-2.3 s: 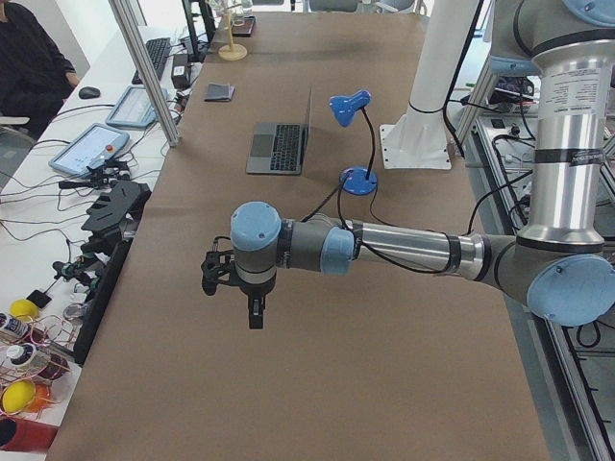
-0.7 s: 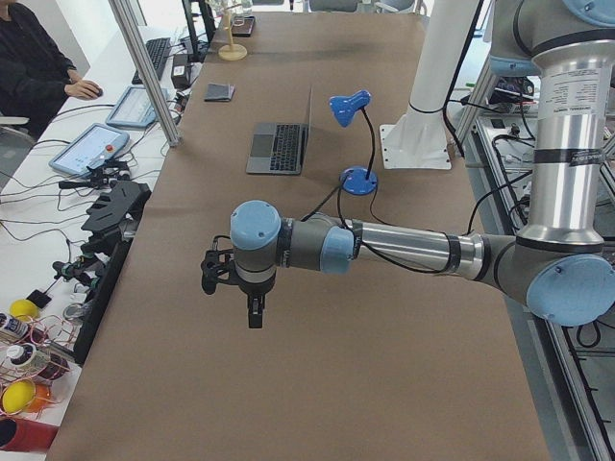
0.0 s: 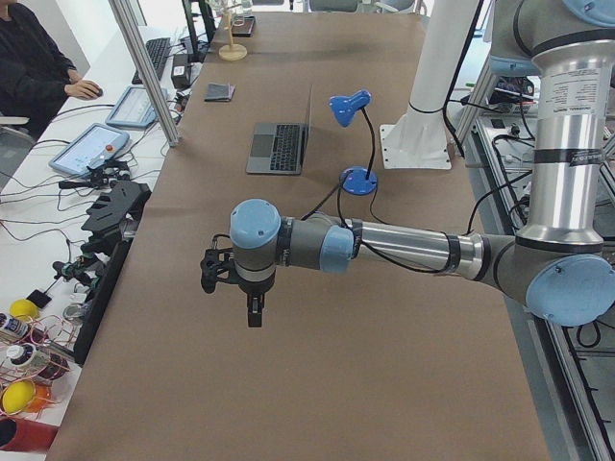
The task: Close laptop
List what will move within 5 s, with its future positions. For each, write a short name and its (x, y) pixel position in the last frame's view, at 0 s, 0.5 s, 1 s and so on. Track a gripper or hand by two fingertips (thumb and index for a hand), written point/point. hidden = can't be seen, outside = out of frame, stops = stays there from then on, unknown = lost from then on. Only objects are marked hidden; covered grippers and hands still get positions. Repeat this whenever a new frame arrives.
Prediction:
hand on the right: (93, 85)/(102, 90) (92, 85)/(100, 91) (91, 85)/(100, 91) (90, 85)/(99, 91) (88, 85)/(97, 91) (85, 85)/(94, 90) (73, 69)/(81, 78) outside outside outside outside
robot's left gripper: (255, 320)/(257, 284) (248, 312)/(251, 277) (227, 250)/(233, 220) (250, 203)/(253, 177) (272, 186)/(272, 163) (287, 174)/(287, 153) (297, 178)/(298, 166) (317, 171)/(317, 171) (332, 160)/(332, 160) (333, 146)/(333, 146) (320, 141)/(320, 141)
robot's right gripper: (293, 12)/(294, 5) (289, 11)/(289, 4) (274, 12)/(272, 5) (272, 32)/(272, 28) (295, 61)/(294, 58) (314, 79)/(312, 77) (322, 86)/(320, 85) (328, 90)/(328, 90) (333, 97)/(333, 97) (329, 104)/(329, 104) (311, 101)/(311, 101)

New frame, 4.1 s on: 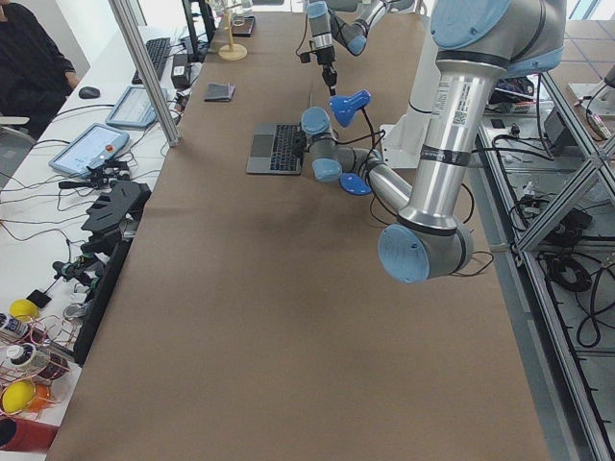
robot's left gripper: (333, 158)/(333, 158) (332, 145)/(332, 145) (314, 140)/(314, 140) (283, 137)/(283, 137) (267, 143)/(267, 143) (258, 153)/(258, 153) (257, 157)/(257, 157) (258, 161)/(258, 161) (260, 166)/(260, 166) (255, 153)/(255, 153) (242, 164)/(241, 147)
robot's right gripper: (333, 99)/(333, 99) (326, 105)/(326, 105) (309, 100)/(309, 100) (297, 103)/(297, 103) (278, 111)/(278, 111) (263, 125)/(263, 125) (260, 131)/(260, 131) (259, 131)/(259, 131) (252, 123)/(252, 123) (243, 104)/(243, 104) (241, 64)/(241, 61)

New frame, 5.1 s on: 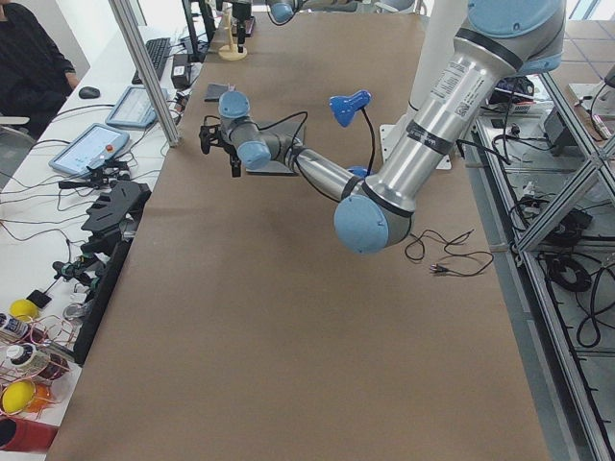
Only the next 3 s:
robot's left gripper: (236, 173)/(235, 154) (214, 237)/(220, 212) (235, 308)/(243, 279) (252, 329)/(257, 296) (247, 335)/(254, 301) stops
robot's right gripper: (242, 55)/(241, 50) (258, 21)/(257, 13) (290, 16)/(288, 7) (299, 20)/(296, 11) stops

